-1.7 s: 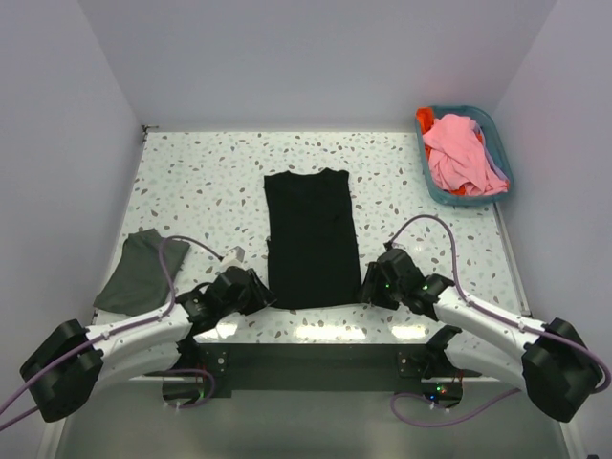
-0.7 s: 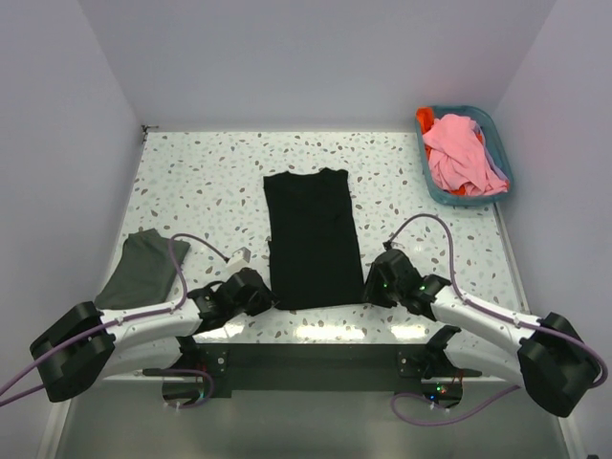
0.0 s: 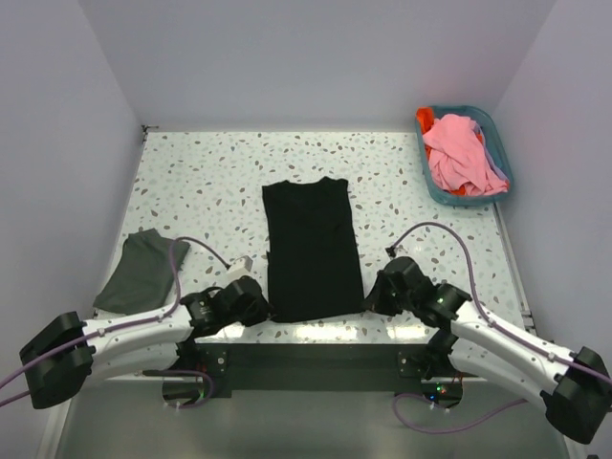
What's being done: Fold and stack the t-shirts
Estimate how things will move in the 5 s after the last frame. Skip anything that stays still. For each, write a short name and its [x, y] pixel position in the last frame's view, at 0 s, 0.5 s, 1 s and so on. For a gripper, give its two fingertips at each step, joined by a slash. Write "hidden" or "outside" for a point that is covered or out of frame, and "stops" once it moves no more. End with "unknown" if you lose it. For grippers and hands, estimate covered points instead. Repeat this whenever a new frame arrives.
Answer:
black t-shirt: [312, 251] [316, 236] [319, 222] [320, 199] [320, 198] [320, 198] [320, 230] [319, 261] stops
robot's left gripper: [274, 312]/[274, 312] [277, 278]/[277, 278] [279, 218]/[279, 218] [290, 166]/[303, 159] [272, 156]/[283, 151] [303, 193]/[303, 193] [299, 252]/[299, 252] [295, 233]/[295, 233] [289, 222]/[289, 222] [287, 220]/[287, 220] [270, 190]/[280, 187]
robot's right gripper: [363, 305]/[363, 305] [363, 271]/[364, 271] [363, 222]/[363, 222] [356, 179]/[370, 185] [346, 176]/[368, 182] [321, 190]/[341, 191] [318, 242]/[339, 238] [320, 249]/[337, 244] [328, 237]/[345, 234] [343, 233]/[361, 233] [342, 210]/[361, 211]

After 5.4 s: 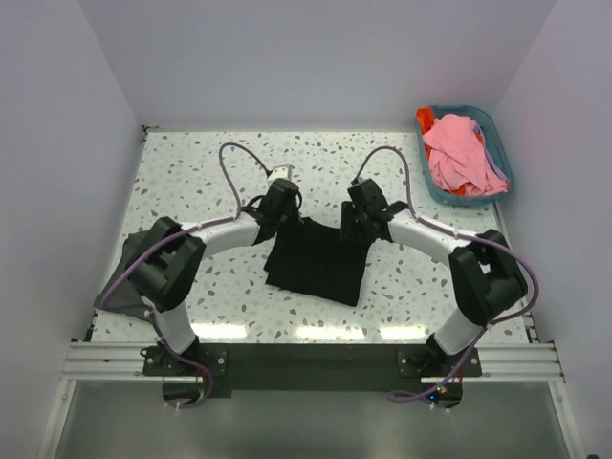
black t-shirt: [318, 260] [317, 252] [313, 248] [314, 241] [316, 238] [307, 233] [296, 227] [246, 217] [192, 217] [171, 221] [157, 226]
robot's left gripper: [295, 216]/[299, 216] [294, 212]/[295, 212] [260, 193]/[273, 187] [244, 239]/[266, 231] [261, 242]/[281, 234] [288, 237]/[297, 234] [275, 225]/[275, 225] [204, 206]/[204, 206] [152, 216]/[152, 216] [134, 215]/[134, 215] [120, 210]/[120, 210]
robot's right gripper: [342, 237]/[355, 238] [347, 230]/[358, 232] [335, 221]/[347, 226] [327, 206]/[341, 211] [331, 202]/[351, 205] [335, 198]/[356, 201] [337, 197]/[357, 201] [318, 208]/[339, 209] stops

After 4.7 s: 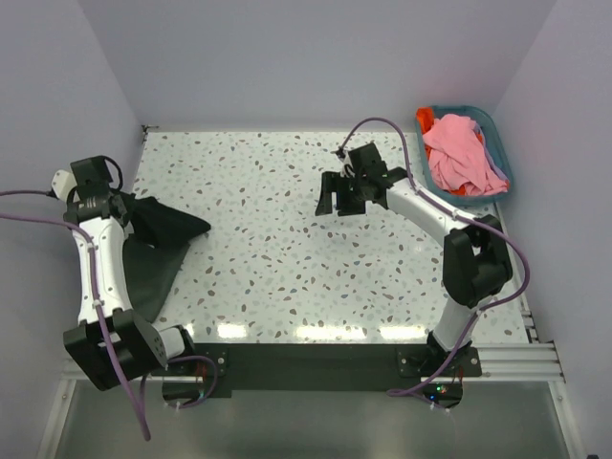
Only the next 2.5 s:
black t-shirt: [164, 222] [154, 228] [146, 240] [140, 261] stops
robot's left gripper: [127, 210]/[127, 210] [118, 211]/[118, 211] [108, 227]/[109, 226] [110, 274]/[124, 239] [180, 232]/[204, 211] [279, 236]/[312, 236]
robot's right gripper: [317, 213]/[338, 213] [317, 211]/[338, 211] [320, 217]/[341, 217] [324, 230]/[345, 229] [333, 230]/[355, 228] [356, 226]/[380, 225]

